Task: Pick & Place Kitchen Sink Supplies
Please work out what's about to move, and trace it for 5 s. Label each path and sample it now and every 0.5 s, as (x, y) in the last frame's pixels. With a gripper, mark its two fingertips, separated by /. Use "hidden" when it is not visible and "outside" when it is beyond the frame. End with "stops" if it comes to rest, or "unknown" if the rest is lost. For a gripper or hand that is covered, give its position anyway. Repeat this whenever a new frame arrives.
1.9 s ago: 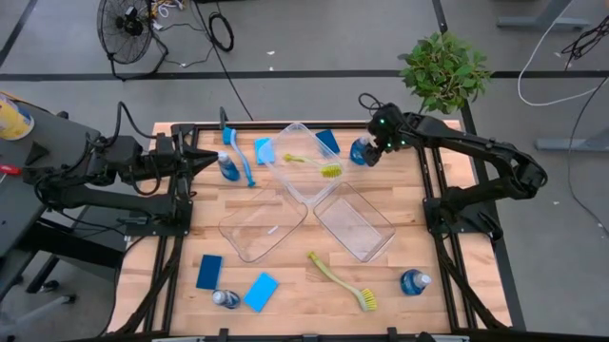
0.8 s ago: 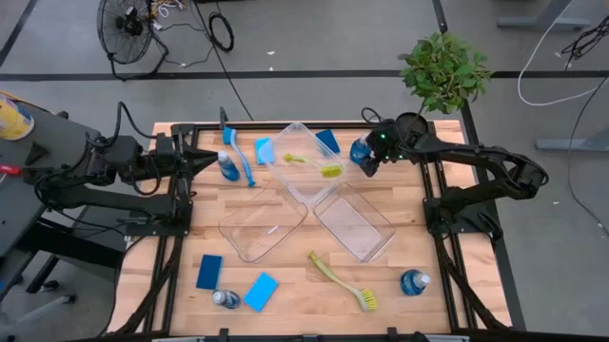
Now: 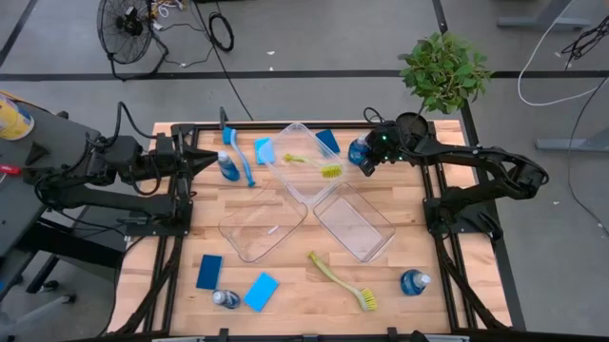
blue dish soap bottle: (359, 151) (358, 144) (354, 121) (338, 127) (310, 144) (295, 156) (288, 158) (281, 162) (274, 164) (273, 177) (274, 181)
robot's left gripper: (220, 154)/(221, 157) (220, 154)/(221, 157) (222, 149)/(223, 153) (239, 144)/(241, 148) (241, 141)/(244, 154) (244, 142)/(247, 158) (246, 143)/(249, 158) (247, 144)/(250, 159) (260, 149)/(263, 164) (269, 156)/(272, 170) (279, 163)/(282, 179)
robot's right gripper: (362, 153)/(364, 151) (361, 147)/(363, 146) (357, 125)/(359, 123) (346, 125)/(348, 122) (318, 148)/(318, 145) (302, 159)/(303, 156) (297, 160)/(297, 158) (286, 168)/(286, 165) (282, 168)/(283, 165) (280, 179)/(281, 176) (282, 183)/(282, 180)

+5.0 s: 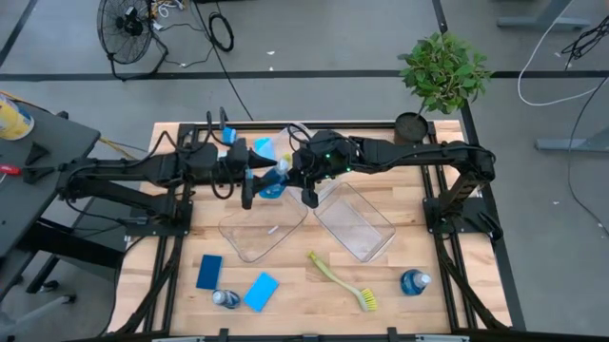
blue dish soap bottle: (274, 181) (275, 183) (277, 185) (277, 186) (276, 187) (276, 187) (276, 190) (265, 189) (256, 198) (252, 208) (250, 212)
robot's left gripper: (279, 163)/(282, 179) (284, 160)/(287, 178) (293, 165)/(296, 183) (289, 165)/(291, 181) (289, 168)/(291, 178) (290, 168)/(291, 178) (289, 171)/(290, 180) (278, 167)/(279, 177) (269, 182)/(269, 192) (266, 189)/(267, 199) (262, 190)/(264, 200)
robot's right gripper: (282, 183)/(282, 180) (281, 187)/(281, 183) (283, 186)/(283, 183) (283, 186)/(283, 182) (283, 186)/(283, 183) (283, 187)/(283, 181) (283, 191)/(283, 174) (302, 181)/(303, 165) (310, 173)/(310, 158) stops

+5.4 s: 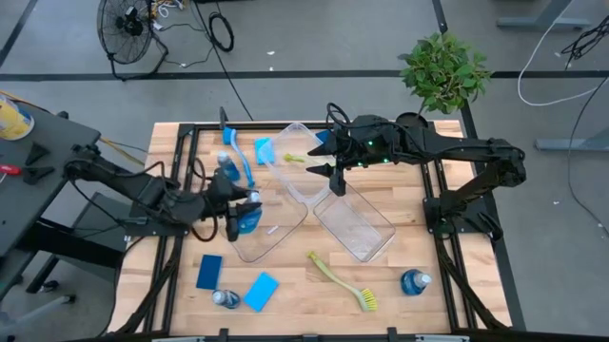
blue dish soap bottle: (249, 215) (252, 220) (251, 225) (252, 227) (256, 231) (260, 235) (264, 238) (264, 240) (260, 245) stops
robot's left gripper: (259, 194)/(262, 203) (262, 202)/(266, 212) (260, 207)/(265, 216) (262, 211)/(267, 220) (264, 214)/(271, 222) (269, 220)/(276, 227) (272, 222)/(279, 230) (273, 224)/(281, 234) (275, 225)/(285, 240) (273, 219)/(283, 234) (258, 191)/(269, 205)

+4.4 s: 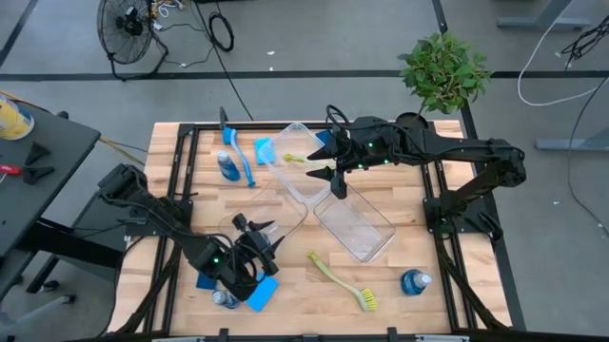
robot's left gripper: (275, 222)/(285, 236) (263, 199)/(273, 214) (247, 161)/(257, 175) (226, 148)/(236, 160) (215, 136)/(227, 144) (223, 140)/(234, 149) (222, 143)/(234, 151) (213, 147)/(226, 149) (215, 148)/(228, 152) stops

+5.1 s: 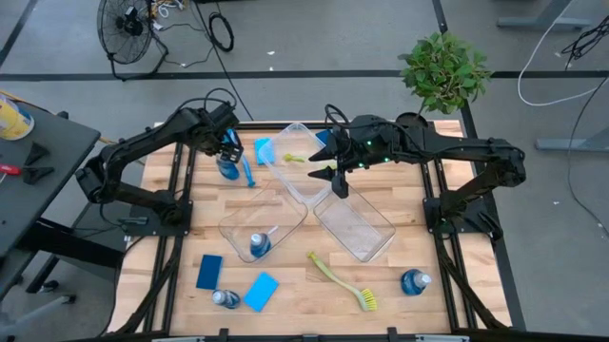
blue dish soap bottle: (226, 165) (226, 165) (226, 165) (226, 165) (228, 163) (233, 154) (238, 145) (257, 159) (260, 174) (265, 183) (267, 192)
robot's left gripper: (215, 149)/(228, 154) (216, 150)/(229, 155) (216, 150)/(229, 155) (215, 150)/(228, 156) (217, 152)/(228, 156) (218, 153)/(225, 157) (228, 130)/(235, 134) (242, 143)/(247, 149) (252, 160)/(251, 170) (265, 171)/(260, 180) (273, 180)/(268, 189)

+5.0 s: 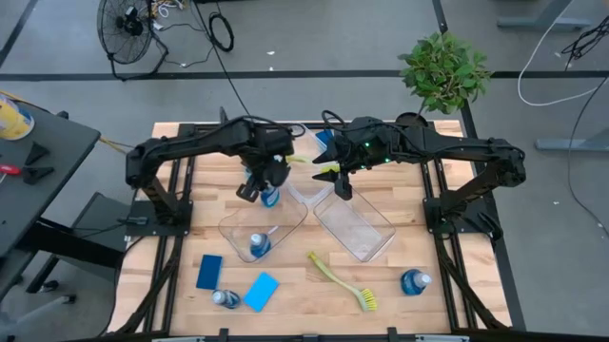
robot's left gripper: (273, 180)/(268, 189) (275, 182)/(270, 190) (279, 186)/(274, 194) (277, 187)/(273, 196) (276, 186)/(272, 197) (272, 182)/(268, 193) (280, 166)/(276, 178) (280, 158)/(279, 171) (276, 161)/(275, 175) (253, 118)/(258, 131) (231, 99)/(240, 107)
robot's right gripper: (313, 177)/(313, 163) (313, 177)/(313, 163) (313, 177)/(313, 163) (313, 177)/(313, 162) (313, 177)/(313, 162) (313, 177)/(313, 162) (318, 179)/(318, 164) (341, 173)/(340, 158) (351, 176)/(351, 162) stops

